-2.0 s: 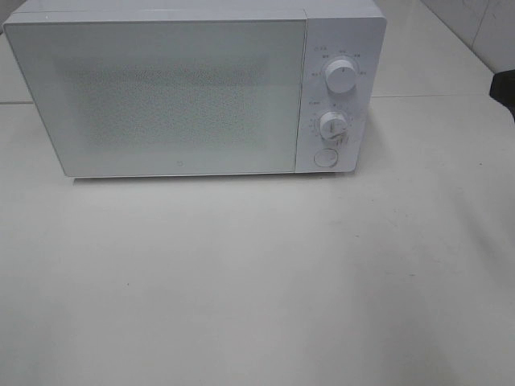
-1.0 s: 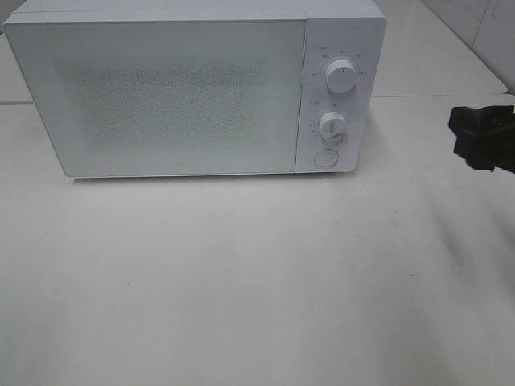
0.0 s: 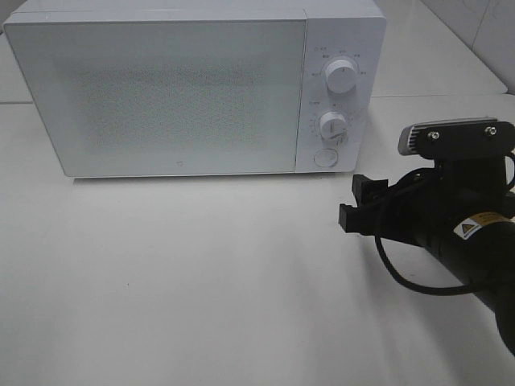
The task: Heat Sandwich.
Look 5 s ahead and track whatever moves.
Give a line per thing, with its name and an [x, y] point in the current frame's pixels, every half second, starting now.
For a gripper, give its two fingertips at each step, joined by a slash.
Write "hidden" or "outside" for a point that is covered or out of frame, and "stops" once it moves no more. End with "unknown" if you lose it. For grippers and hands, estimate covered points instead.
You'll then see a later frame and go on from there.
black robot gripper: [355, 186]/[361, 179] [366, 183]/[369, 176] [377, 181]/[376, 174] [383, 187]/[380, 179] [377, 198]/[375, 191] [363, 195]/[362, 187] [348, 184]/[347, 177] [333, 174]/[333, 167] [327, 166]/[326, 160] [326, 161]/[326, 154] [324, 159]/[324, 152]

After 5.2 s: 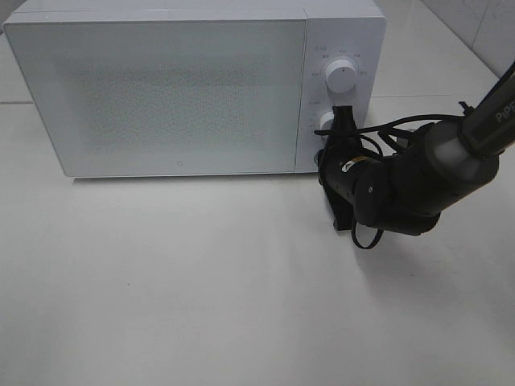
white microwave door: [167, 98] [167, 98] [155, 119] [118, 164] [89, 186] stops
black robot gripper: [323, 159]/[323, 153] [323, 159]/[323, 153] [322, 158]/[322, 151] [322, 158]/[322, 151] [322, 158]/[322, 151] [323, 156]/[323, 149] [327, 165]/[328, 158] [326, 187]/[329, 180] [325, 211]/[331, 205] [340, 219]/[348, 216] [362, 215]/[374, 211]

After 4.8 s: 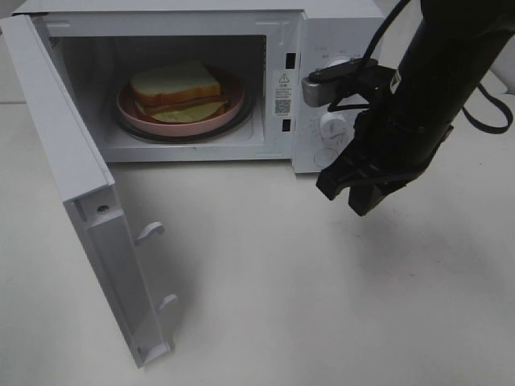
black robot gripper: [356, 213]/[365, 211] [369, 218]/[387, 209] [371, 228]/[402, 212] [364, 232]/[403, 209] [327, 204]/[356, 180] [291, 176]/[310, 152] [253, 154]/[261, 125] [225, 153]/[230, 119] [208, 149]/[211, 115] [199, 151]/[202, 116] [192, 152]/[196, 118]

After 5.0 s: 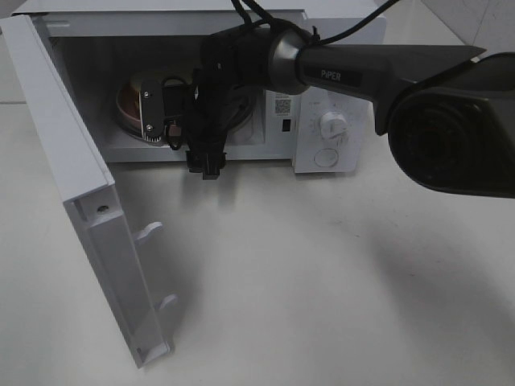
pink plate with sandwich: [180, 101] [182, 101] [188, 101] [196, 105] [192, 115] [185, 111] [188, 116] [215, 124] [245, 133] [282, 148] [333, 169]
black robot gripper: [192, 152]/[196, 118] [194, 139]/[195, 125] [200, 136]/[201, 126] [215, 139]/[214, 129] [224, 146]/[221, 137] [229, 143]/[225, 133] [241, 151]/[237, 140] [274, 162]/[270, 152] [306, 180]/[302, 169] [344, 208]/[337, 196] [396, 238]/[387, 223]

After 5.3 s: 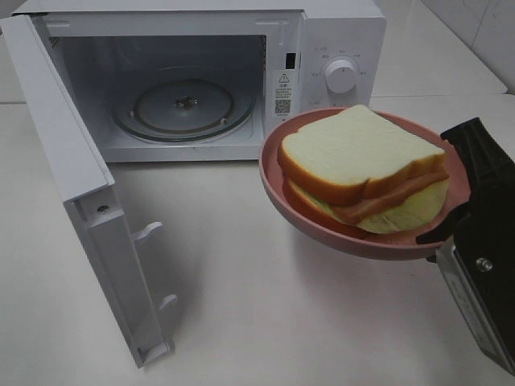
pink plate with sandwich: [365, 183] [414, 162] [468, 160] [511, 153] [513, 151] [513, 161] [513, 173] hidden [513, 257] stops
black robot gripper: [427, 257]/[418, 239] [467, 229]/[461, 215] [497, 226]/[492, 211] outside outside outside outside [504, 251]/[512, 240] [493, 279]/[506, 267] [476, 289]/[503, 268] [463, 276]/[498, 248]

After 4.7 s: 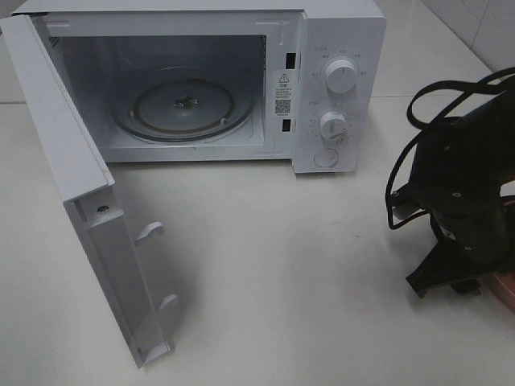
black robot gripper: [468, 290]/[502, 265] [459, 266]/[495, 236] [465, 222]/[499, 224] outside outside outside outside outside outside outside outside

